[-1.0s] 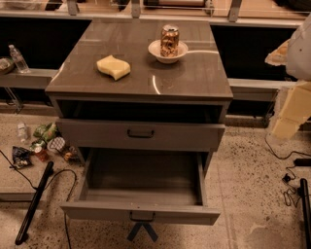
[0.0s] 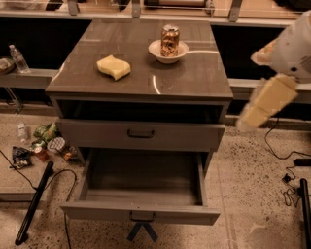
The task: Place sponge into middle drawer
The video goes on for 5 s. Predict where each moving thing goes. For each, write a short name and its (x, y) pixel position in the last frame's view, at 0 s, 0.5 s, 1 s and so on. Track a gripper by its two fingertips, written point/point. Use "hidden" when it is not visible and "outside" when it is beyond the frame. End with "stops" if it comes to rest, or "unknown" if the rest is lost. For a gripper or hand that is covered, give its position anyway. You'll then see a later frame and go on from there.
robot gripper: (242, 127)/(253, 58) (180, 108)/(206, 53) (153, 93)/(186, 44) (132, 92)/(168, 50) (105, 85)/(143, 52) (104, 83)/(141, 51) (103, 77)/(138, 48) (103, 72)/(136, 46) (102, 73)/(132, 52) (107, 73)/(122, 60) (116, 71)/(125, 61)

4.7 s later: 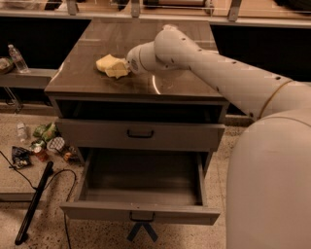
yellow sponge: (113, 66) (120, 64) (127, 62) (146, 80) (148, 119) (142, 155) (141, 165) (145, 167) (155, 168) (157, 176) (160, 184)
robot gripper: (108, 72)/(118, 62) (119, 70)/(128, 61) (130, 68)/(138, 59) (148, 85)/(155, 76) (149, 123)/(155, 114) (143, 157)/(149, 150) (141, 166)/(147, 161) (145, 167)/(151, 164) (154, 167)/(159, 170) (155, 174)/(161, 178) (156, 182)/(162, 187)

